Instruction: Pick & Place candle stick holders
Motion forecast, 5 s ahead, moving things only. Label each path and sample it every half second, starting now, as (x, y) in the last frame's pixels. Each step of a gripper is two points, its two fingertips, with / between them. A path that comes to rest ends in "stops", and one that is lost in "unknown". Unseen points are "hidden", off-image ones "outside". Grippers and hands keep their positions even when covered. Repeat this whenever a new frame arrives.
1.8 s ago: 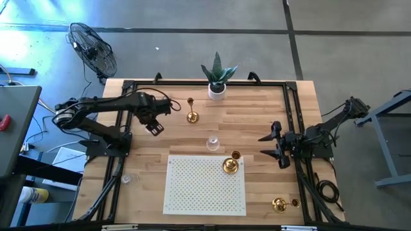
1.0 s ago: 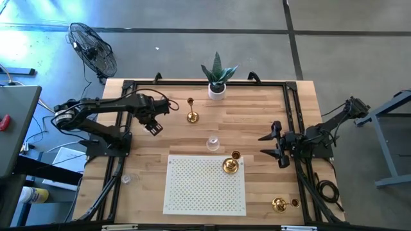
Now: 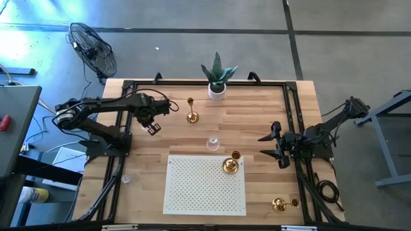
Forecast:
clear glass candle holder: (148, 124) (151, 123) (166, 137) (176, 151) (178, 161) (180, 163) (180, 166) stops
robot's left gripper: (145, 120)/(146, 121) (148, 117)/(149, 118) (158, 129)/(158, 130) (172, 155)/(172, 156) (173, 162)/(173, 163) (173, 163)/(173, 164) (173, 163)/(173, 164) stops

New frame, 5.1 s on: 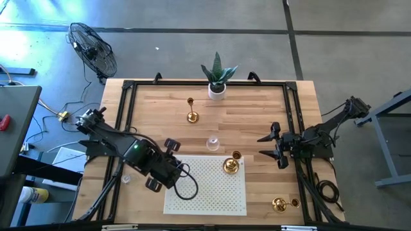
robot's left gripper: (174, 167)/(173, 169) (176, 167)/(174, 172) (178, 167)/(176, 172) (180, 166)/(178, 170) (177, 159)/(175, 164) (181, 131)/(181, 135) (183, 105)/(183, 110) (181, 98)/(181, 103) (183, 93)/(183, 97) (184, 94)/(183, 97) (186, 98)/(186, 102)

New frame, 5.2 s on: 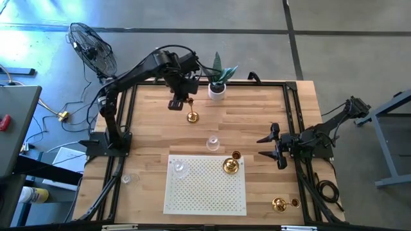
brass candlestick holder: (192, 112) (192, 112) (192, 112) (192, 112) (192, 112) (192, 112) (192, 112) (191, 112) (191, 110) (196, 107) (206, 106)
robot's left gripper: (187, 99)/(187, 102) (187, 103)/(186, 106) (190, 102)/(189, 105) (191, 101)/(190, 105) (191, 101)/(190, 105) (191, 104)/(191, 107) (191, 103)/(191, 106) (189, 102)/(189, 103) (189, 103)/(189, 103) (193, 99)/(193, 99) (195, 98)/(195, 98)

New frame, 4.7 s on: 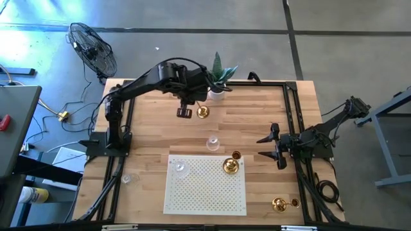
brass candlestick holder: (200, 106) (210, 106) (221, 107) (233, 112) (237, 116) (238, 119) stops
robot's left gripper: (194, 98)/(194, 98) (201, 96)/(200, 97) (214, 102)/(214, 102) (226, 107)/(226, 108) (227, 109)/(227, 109) (228, 112)/(227, 112) (227, 112)/(227, 112) (227, 113)/(227, 113) (227, 114)/(227, 114) (229, 110)/(227, 116) (225, 97)/(224, 107)
robot's right gripper: (258, 153)/(256, 143) (257, 139)/(258, 131) (258, 134)/(260, 125) (255, 130)/(257, 121) (242, 125)/(245, 117) (232, 123)/(236, 115) (232, 123)/(235, 115) (233, 121)/(234, 117) stops

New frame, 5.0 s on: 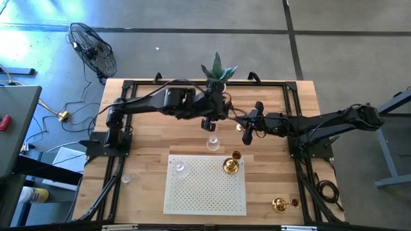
brass candlestick holder: (237, 119) (249, 119) (261, 121) (268, 142) (267, 166) (259, 180) (250, 185) (244, 185) (235, 191) (236, 188) (236, 185)
robot's left gripper: (224, 97)/(223, 106) (202, 105)/(202, 115) (181, 127)/(180, 137) (180, 134)/(178, 145) stops
robot's right gripper: (234, 118)/(234, 118) (242, 115)/(242, 114) (257, 118)/(257, 118) (265, 141)/(265, 141) (262, 168)/(262, 167) (255, 184)/(255, 184) (246, 187)/(246, 186) (240, 186)/(240, 186) (230, 193)/(230, 191) (227, 189)/(227, 187) (227, 188)/(227, 188)

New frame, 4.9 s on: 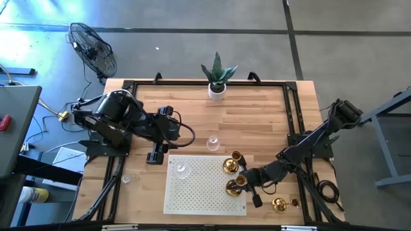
robot's right gripper: (227, 188)/(227, 188) (226, 185)/(225, 185) (224, 183)/(224, 182) (224, 183)/(224, 182) (224, 183)/(224, 182) (224, 182)/(224, 181) (223, 181)/(223, 180) (224, 182)/(223, 180) (225, 182)/(224, 179) (231, 183)/(230, 179) (233, 184)/(232, 180)

